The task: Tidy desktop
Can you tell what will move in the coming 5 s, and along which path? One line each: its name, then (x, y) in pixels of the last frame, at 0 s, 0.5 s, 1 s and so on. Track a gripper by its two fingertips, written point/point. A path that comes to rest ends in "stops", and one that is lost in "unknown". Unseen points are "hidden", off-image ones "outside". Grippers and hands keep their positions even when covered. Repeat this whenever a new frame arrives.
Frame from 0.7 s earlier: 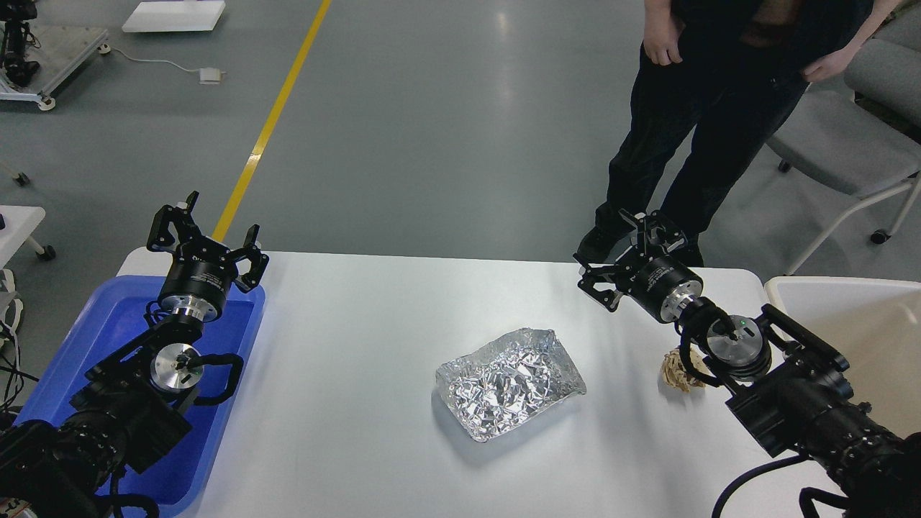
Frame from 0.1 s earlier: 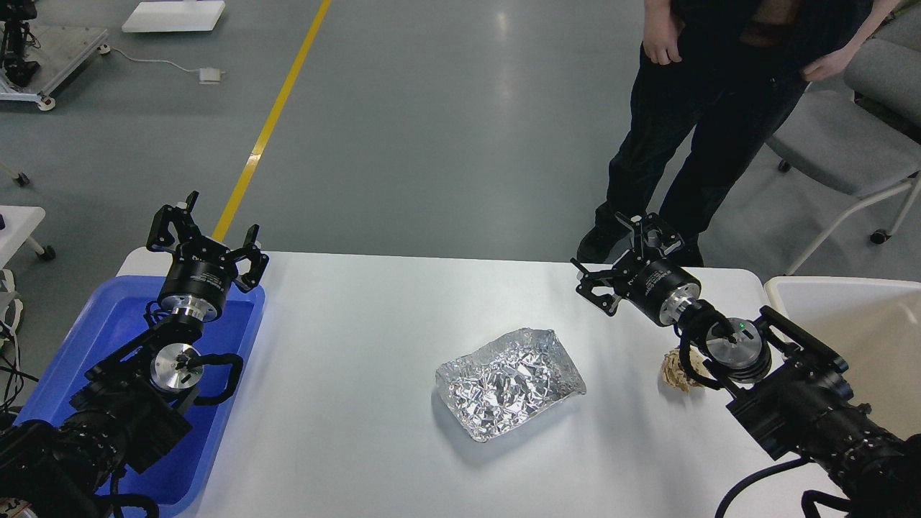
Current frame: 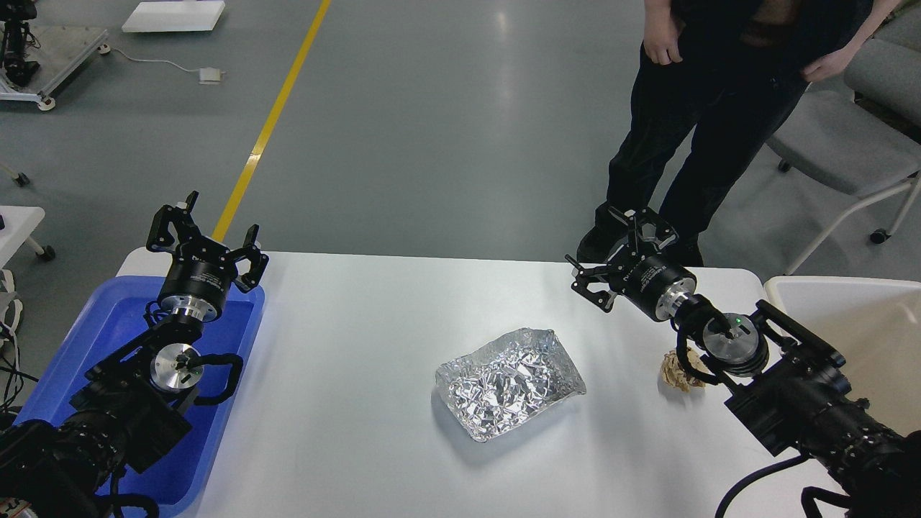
crumpled aluminum foil tray: (509, 383) (509, 383) (509, 383) (509, 383) (509, 383) (509, 383) (509, 383) (509, 383) (507, 374) (502, 364) (507, 346)
robot's right gripper: (617, 214)/(576, 255) (585, 191)/(556, 245) (533, 206)/(547, 256) (547, 271)/(586, 292) (545, 307)/(588, 315) (540, 325)/(582, 328) (530, 341)/(567, 342) (539, 348)/(569, 346) (554, 350)/(554, 350) (556, 348)/(556, 348) (550, 340)/(550, 340)

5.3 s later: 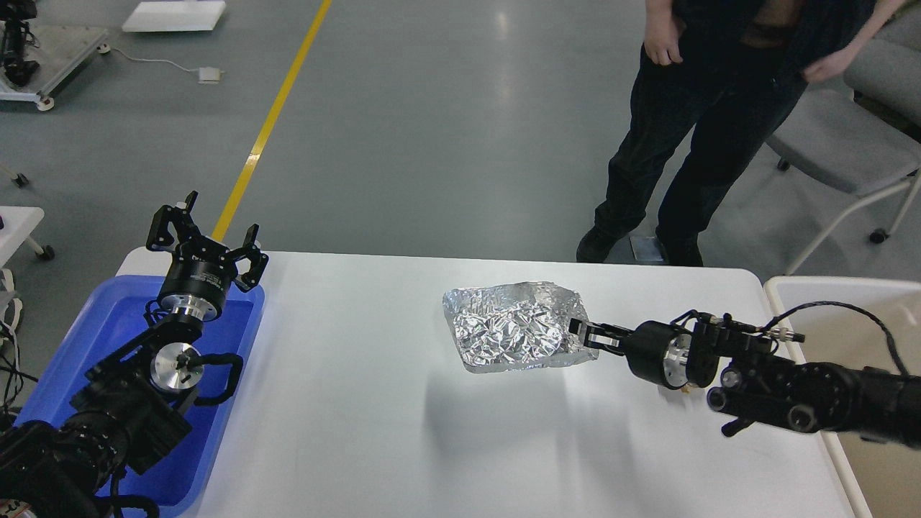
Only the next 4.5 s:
crumpled aluminum foil tray: (518, 327) (591, 244) (687, 174) (855, 196) (919, 236) hidden (918, 341) hidden hidden hidden
robot's right gripper: (568, 314)/(568, 314) (636, 234)/(636, 234) (762, 170)/(762, 170) outside outside outside outside outside outside (876, 191)/(837, 243)

